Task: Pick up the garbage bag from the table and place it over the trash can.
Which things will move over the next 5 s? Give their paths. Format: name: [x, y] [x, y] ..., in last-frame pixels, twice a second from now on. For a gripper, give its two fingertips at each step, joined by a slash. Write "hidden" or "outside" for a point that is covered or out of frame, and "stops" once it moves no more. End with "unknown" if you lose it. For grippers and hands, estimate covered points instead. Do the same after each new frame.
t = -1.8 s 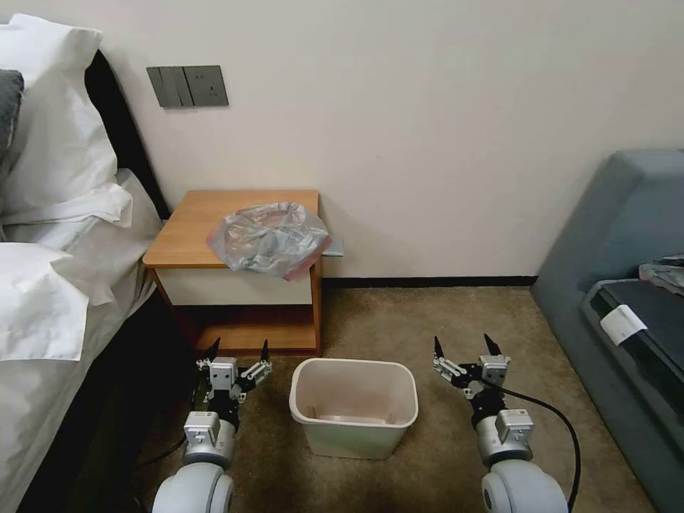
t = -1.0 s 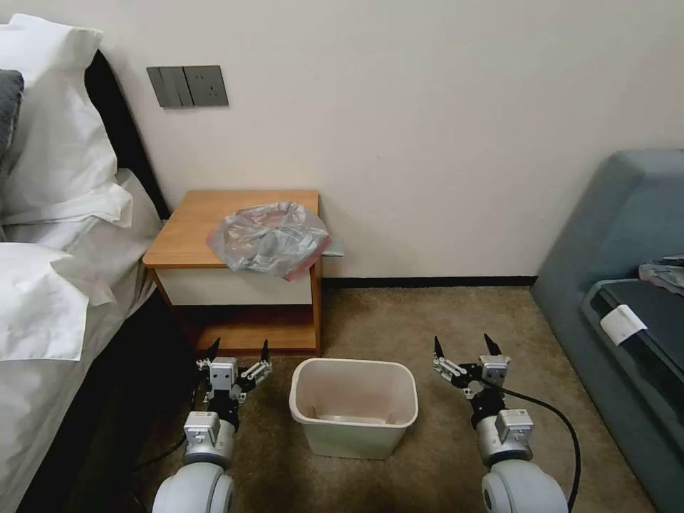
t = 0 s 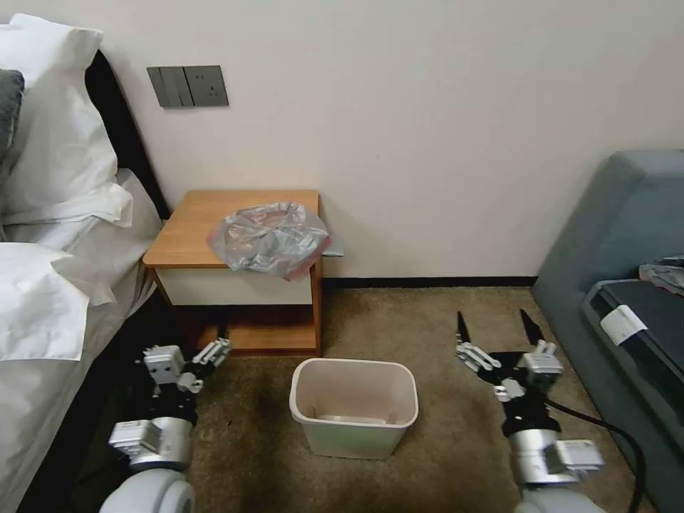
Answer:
gray plastic garbage bag: [271, 239] [271, 239] [271, 239] [271, 239] [271, 239] [275, 249] [290, 296] [305, 344] [312, 376] [308, 384] [307, 386]
robot's left gripper: [169, 317]/[223, 311] [194, 318]/[247, 315] [179, 316]/[231, 312] [184, 319]/[235, 314] [180, 320]/[232, 314] [179, 320]/[231, 314] [165, 324]/[216, 315] [155, 321]/[207, 309] [159, 318]/[211, 308] [170, 316]/[222, 308] [181, 316]/[233, 311]
robot's right gripper: [523, 314]/[461, 315] [446, 265]/[399, 291] [377, 248]/[358, 281] [349, 229]/[335, 261] [333, 242]/[328, 256] [331, 246]/[331, 246] [340, 268]/[340, 268] [356, 332]/[356, 332] [365, 364]/[365, 364] [368, 371]/[363, 383] [404, 351]/[389, 391]

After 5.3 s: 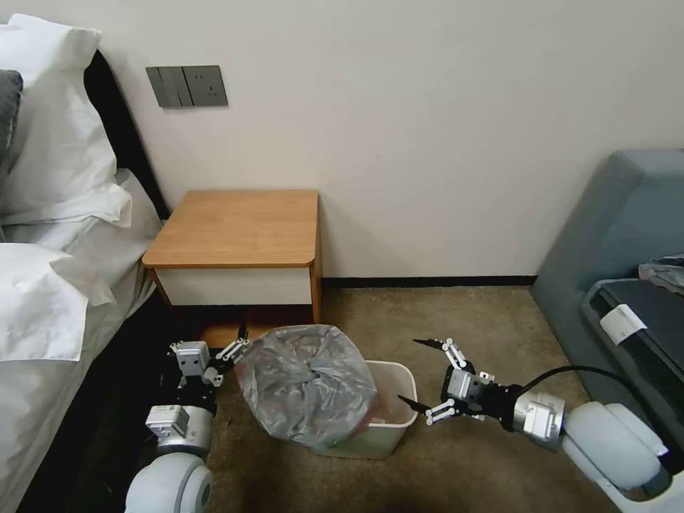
gray plastic garbage bag: [307, 386] [307, 386] [309, 387] [315, 387] [320, 388] [322, 385] [317, 379] [312, 372] [308, 364] [305, 353] [302, 343]
cream plastic trash can: [354, 407] [354, 407] [354, 407] [354, 407] [354, 407] [352, 405] [346, 398] [341, 392] [338, 382] [337, 369] [336, 357]
robot's left gripper: [195, 317]/[246, 314] [236, 330]/[282, 331] [267, 378]/[311, 381] [282, 381]/[324, 380] [267, 374]/[308, 371] [274, 379]/[312, 377] [288, 384]/[308, 385] [281, 379]/[285, 379] [274, 333]/[278, 333] [274, 331]/[277, 331] [273, 327]/[277, 327]
robot's right gripper: [415, 343]/[400, 397] [424, 322]/[401, 373] [425, 324]/[396, 372] [424, 327]/[394, 375] [422, 331]/[393, 379] [420, 331]/[391, 379] [418, 331]/[389, 379] [417, 330]/[387, 378] [393, 319]/[351, 356] [369, 307]/[334, 350] [337, 301]/[314, 334]

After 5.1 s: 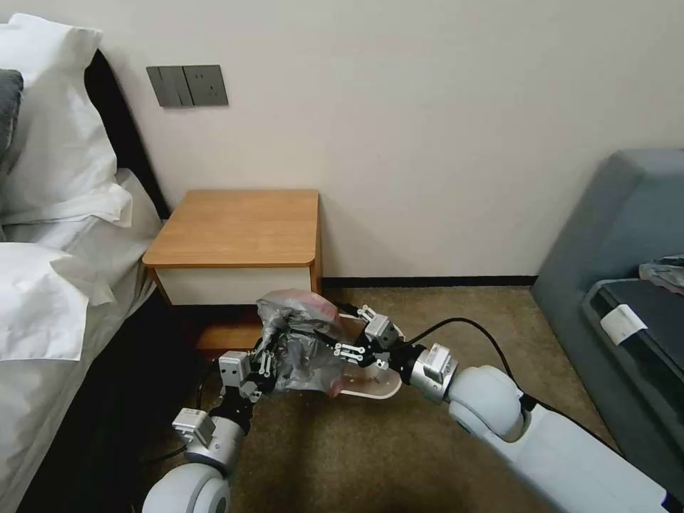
gray plastic garbage bag: [301, 341] [305, 339] [308, 336] [305, 335] [301, 336] [303, 336] [305, 337] [309, 335] [314, 331] [306, 326] [290, 320]
cream plastic trash can: [336, 355] [335, 356] [335, 357] [330, 356] [327, 354] [330, 354] [331, 356] [333, 358] [336, 360] [330, 356] [319, 346]
robot's left gripper: [273, 328]/[277, 328] [274, 327]/[278, 328] [272, 322]/[276, 323] [273, 315]/[277, 316] [266, 316]/[269, 317] [271, 317]/[275, 318] [273, 318]/[277, 319] [275, 319]/[279, 320] [280, 316]/[284, 317] [263, 314]/[267, 314] [250, 317]/[254, 317]
robot's right gripper: [336, 304]/[317, 332] [333, 315]/[329, 320] [339, 307]/[339, 307] [363, 296]/[363, 296] [365, 303]/[359, 309] [358, 299]/[336, 329] [344, 308]/[336, 317] [340, 309]/[340, 309] [364, 297]/[364, 297] [386, 297]/[386, 297] [346, 338]/[327, 343]

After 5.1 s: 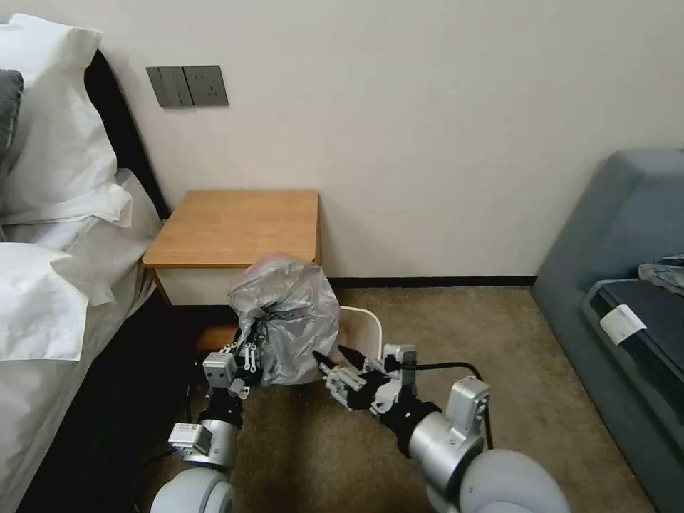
gray plastic garbage bag: [286, 318] [288, 318] [290, 318] [292, 318] [291, 320] [291, 325] [291, 331] [291, 336] [291, 339] [298, 341] [304, 343]
cream plastic trash can: [316, 344] [318, 343] [321, 343] [323, 342] [321, 340] [316, 337] [310, 330] [306, 325] [302, 328] [311, 333] [319, 335]
robot's left gripper: [251, 316]/[254, 316] [252, 313]/[256, 313] [256, 313]/[260, 313] [256, 315]/[260, 315] [252, 315]/[256, 315] [246, 318]/[250, 318] [242, 318]/[246, 318] [237, 314]/[241, 313] [232, 315]/[236, 314] [247, 309]/[251, 309] [251, 308]/[255, 308]
robot's right gripper: [342, 347]/[320, 352] [354, 350]/[309, 352] [340, 347]/[308, 348] [321, 347]/[313, 347] [323, 348]/[323, 348] [345, 351]/[345, 351] [352, 364]/[352, 364] [350, 374]/[347, 375] [368, 377]/[335, 395] [362, 320]/[308, 353] [358, 313]/[319, 336]

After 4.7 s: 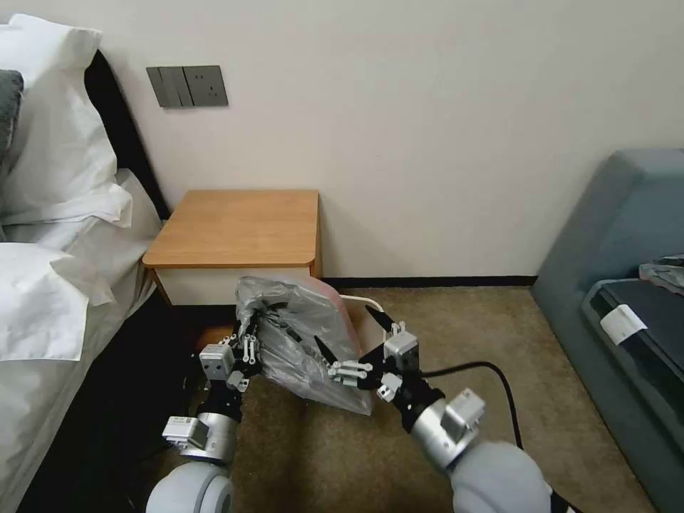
gray plastic garbage bag: [303, 342] [305, 343] [305, 343] [310, 340] [319, 334] [328, 325] [332, 325] [313, 325] [312, 335] [317, 348] [318, 352]
cream plastic trash can: [317, 335] [320, 335] [320, 335] [322, 336] [325, 333] [329, 326] [333, 324] [313, 325] [312, 338] [317, 355] [318, 359]
robot's left gripper: [250, 308]/[254, 308] [251, 309]/[255, 308] [253, 311]/[256, 311] [255, 308]/[259, 309] [255, 305]/[259, 305] [255, 297]/[258, 296] [258, 296]/[261, 295] [239, 306]/[242, 304] [236, 321]/[240, 320] [261, 317]/[265, 317] [266, 319]/[270, 320]
robot's right gripper: [365, 312]/[315, 343] [348, 316]/[319, 334] [335, 323]/[331, 325] [354, 306]/[354, 307] [384, 299]/[383, 299] [399, 304]/[399, 304] [401, 314]/[401, 314] [403, 322]/[390, 333] [430, 286]/[387, 319] [363, 298]/[343, 335] [339, 334]/[336, 339]

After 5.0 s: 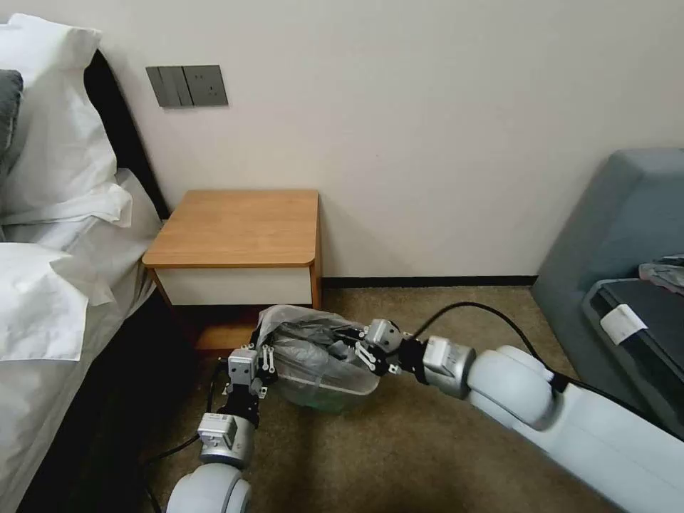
gray plastic garbage bag: [318, 352] [318, 351] [323, 350] [312, 351] [322, 383] [328, 394] [335, 405] [331, 404] stops
cream plastic trash can: [318, 359] [318, 357] [323, 354] [312, 355] [318, 388] [325, 398] [331, 407] stops
robot's left gripper: [266, 319]/[270, 320] [262, 316]/[267, 316] [273, 314]/[278, 315] [255, 321]/[259, 321] [261, 356]/[264, 355] [272, 367]/[275, 366] [272, 374]/[281, 371] [245, 389]/[277, 376] [228, 362]/[273, 353] [233, 344]/[281, 346] [215, 344]/[264, 342]
robot's right gripper: [339, 334]/[336, 339] [298, 347]/[298, 347] [292, 346]/[292, 346] [310, 341]/[310, 342] [375, 273]/[364, 279] [437, 261]/[399, 271] [430, 262]/[382, 277] [425, 260]/[377, 274] [442, 302]/[393, 310] [441, 344]/[392, 350] [452, 344]/[402, 350]

